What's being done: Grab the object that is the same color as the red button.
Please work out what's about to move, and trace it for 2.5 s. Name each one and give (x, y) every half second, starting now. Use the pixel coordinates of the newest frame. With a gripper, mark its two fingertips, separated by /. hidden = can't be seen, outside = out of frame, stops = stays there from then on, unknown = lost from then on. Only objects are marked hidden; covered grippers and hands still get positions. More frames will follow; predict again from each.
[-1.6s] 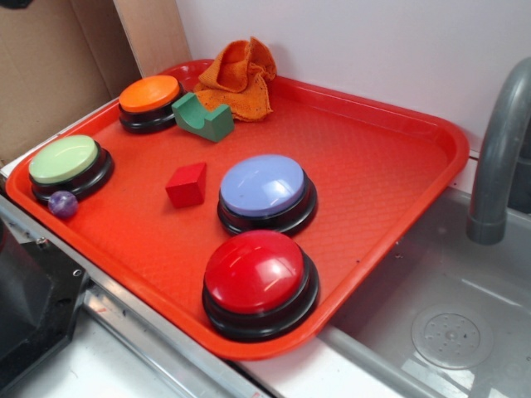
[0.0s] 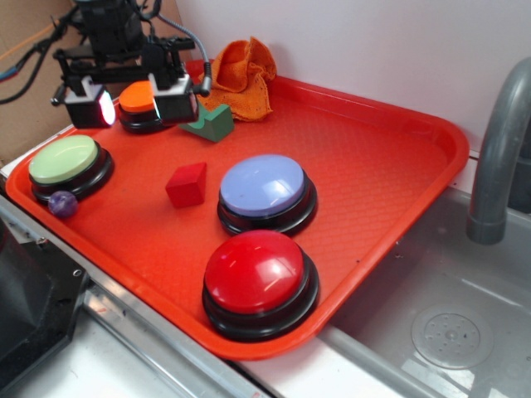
red block: (187, 185) (187, 185) (188, 185) (188, 183) (179, 174) (150, 130)
robot's right gripper: (109, 131)/(176, 125) (130, 161)/(194, 147) (159, 195)/(219, 177) (176, 205)/(224, 187) (165, 189)/(210, 176) (137, 129)/(181, 134)

